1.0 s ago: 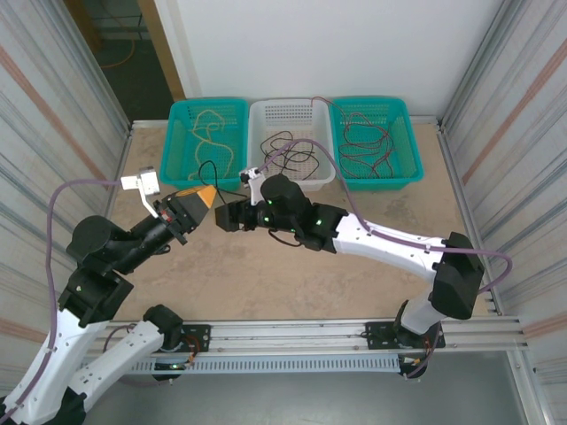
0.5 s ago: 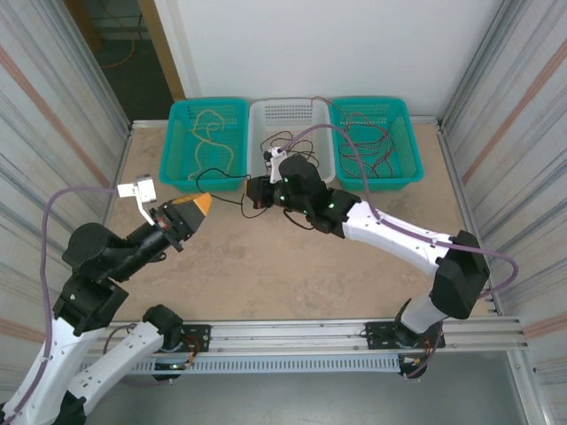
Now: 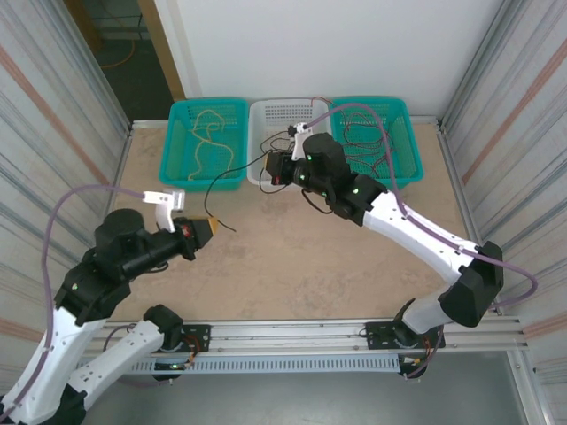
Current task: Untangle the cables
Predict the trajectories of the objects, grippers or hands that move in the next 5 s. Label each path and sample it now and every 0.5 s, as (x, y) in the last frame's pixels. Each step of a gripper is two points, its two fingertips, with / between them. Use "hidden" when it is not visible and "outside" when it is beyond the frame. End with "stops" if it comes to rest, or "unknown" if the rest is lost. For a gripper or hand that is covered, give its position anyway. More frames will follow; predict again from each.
black cable: (245, 179) (261, 189) (257, 141) (282, 112) (289, 148) stops
robot's left gripper: (218, 221)/(219, 221) (245, 244)/(245, 244) (224, 234)/(243, 240) (200, 229)/(225, 237) (195, 227)/(222, 234) (171, 229)/(204, 230) (168, 227)/(203, 227) (151, 222)/(183, 216) (168, 207)/(198, 206) (171, 199)/(201, 199) (172, 199)/(202, 200)
robot's right gripper: (267, 157)/(268, 157) (269, 149)/(270, 149) (282, 111)/(282, 111) (298, 84)/(301, 85) (295, 127)/(309, 132) (304, 165)/(336, 161) (369, 214)/(402, 222) (402, 207)/(433, 222) (394, 203)/(424, 211) (384, 197)/(413, 202) (383, 197)/(412, 201)

